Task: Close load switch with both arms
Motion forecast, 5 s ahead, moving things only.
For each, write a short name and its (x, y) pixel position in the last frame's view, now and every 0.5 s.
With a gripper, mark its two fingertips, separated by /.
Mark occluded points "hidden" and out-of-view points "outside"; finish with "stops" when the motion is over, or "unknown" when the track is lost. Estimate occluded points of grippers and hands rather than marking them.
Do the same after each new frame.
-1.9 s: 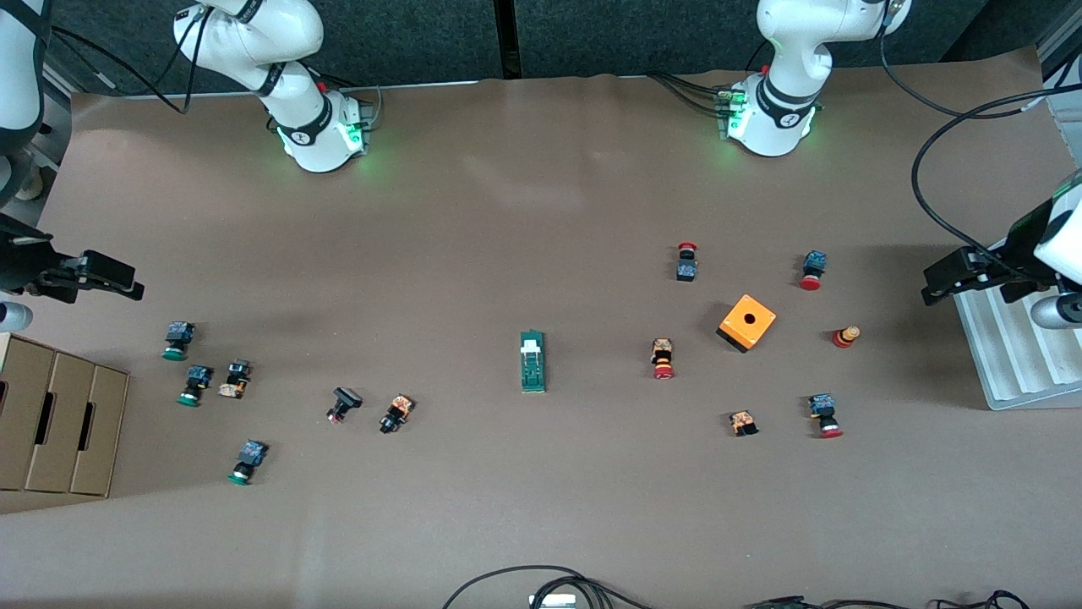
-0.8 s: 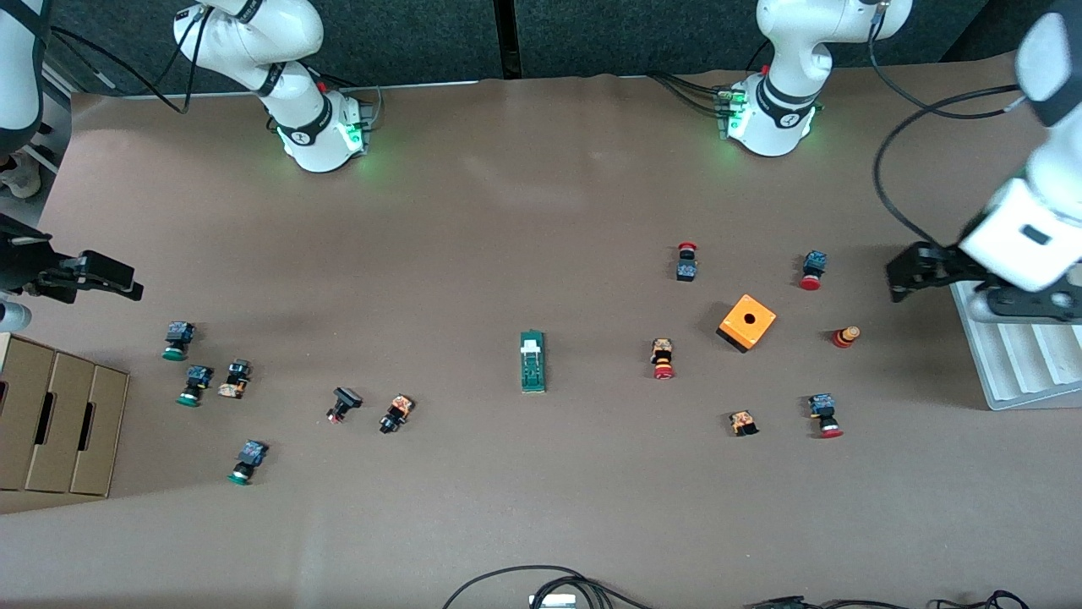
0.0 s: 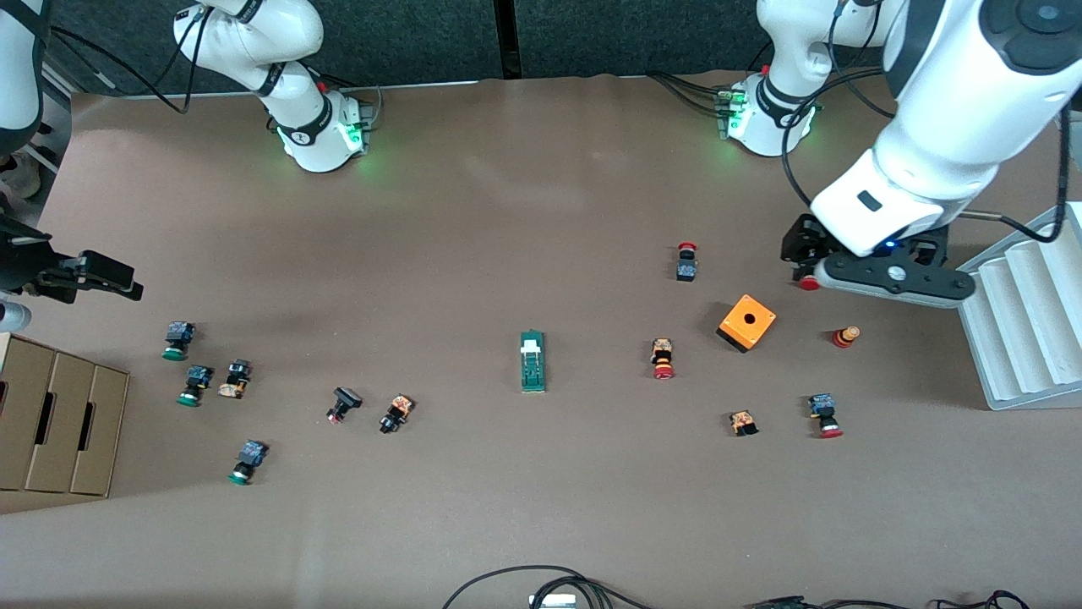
robot's left gripper: (799, 276)/(875, 289) (777, 274)/(852, 291) (683, 288)/(756, 302) (611, 316)/(679, 323) (548, 312)/(607, 312) (514, 318)/(567, 312) (500, 335)/(549, 331) (497, 340)/(543, 339) (509, 351)/(554, 349) stops
robot's right gripper: (76, 297)/(138, 294) (76, 297)/(138, 294) (77, 297)/(138, 294) (77, 297)/(138, 294) (76, 297)/(137, 295) (76, 297)/(137, 295) (101, 318)/(160, 315) (157, 327)/(208, 326) (272, 355)/(312, 376) (399, 364)/(428, 401) (470, 353)/(489, 396)

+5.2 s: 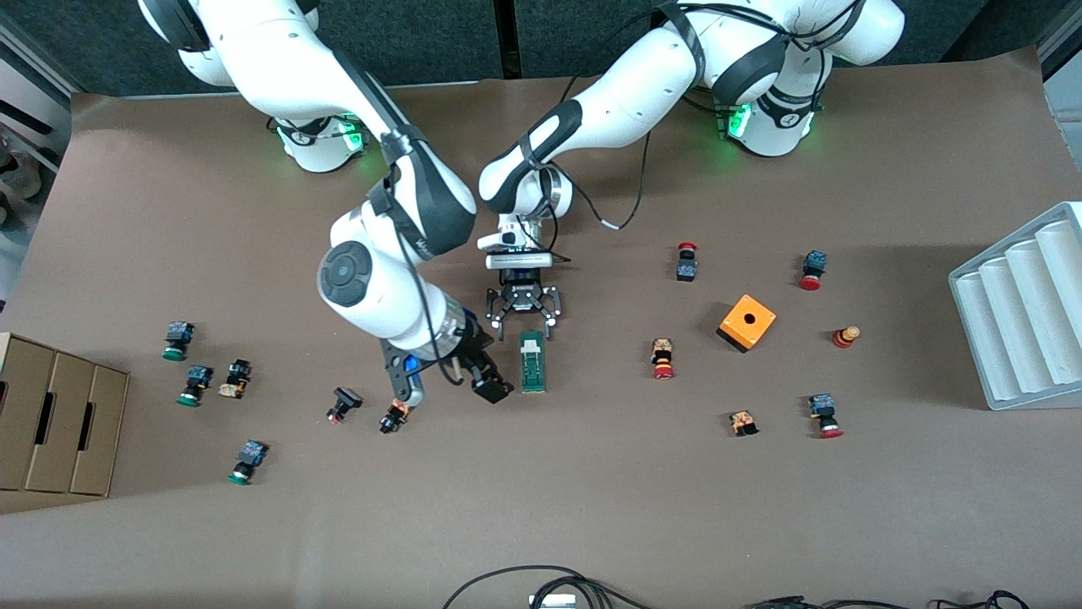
robot's right gripper: (489, 346)/(507, 389) (509, 336)/(525, 379) (523, 333)/(538, 374) (520, 334)/(534, 373) (518, 341)/(530, 376) (522, 338)/(531, 368) (526, 336)/(533, 360) (528, 341)/(534, 361) (529, 341)/(533, 357) (529, 344)/(533, 359) (527, 352)/(530, 363)

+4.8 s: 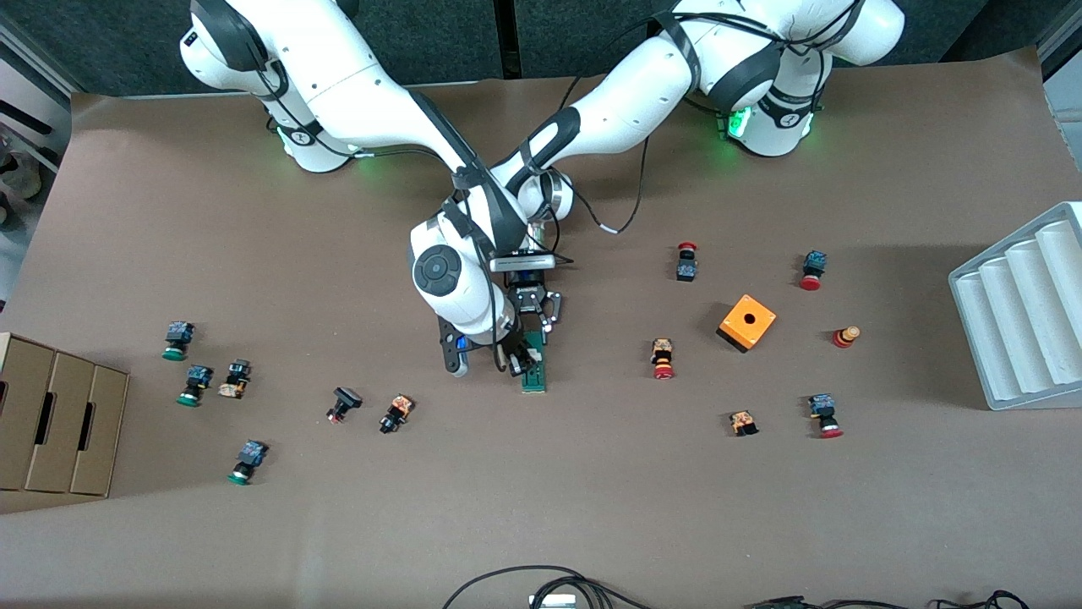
white lever of green load switch: (531, 354) (531, 354) (531, 356) (531, 362) (531, 366) (532, 373) (532, 380) stops
robot's right gripper: (527, 351)/(530, 364) (528, 354)/(530, 361) (529, 355)/(530, 362) (529, 362)/(530, 368) (529, 364)/(530, 371) (529, 368)/(531, 379) (530, 377)/(532, 388) (529, 382)/(531, 392) (529, 384)/(531, 394) (526, 387)/(529, 400) (444, 371)/(460, 415)

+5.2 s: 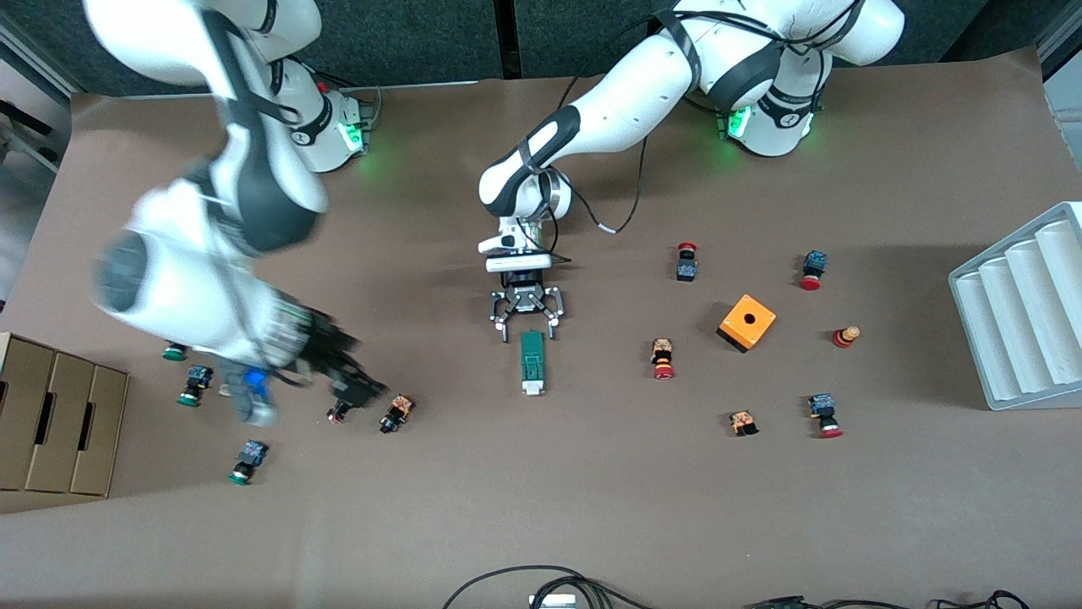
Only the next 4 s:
robot's left gripper: (507, 345)/(550, 341) (501, 338)/(545, 332) (489, 323)/(535, 316) (482, 300)/(531, 291) (484, 272)/(540, 263) (518, 257)/(586, 252) (608, 271)/(688, 277) (754, 317)/(839, 335) (856, 312)/(939, 324)
robot's right gripper: (359, 349)/(384, 392) (179, 276)/(224, 294) (84, 263)/(144, 263) (70, 272)/(130, 274) stops

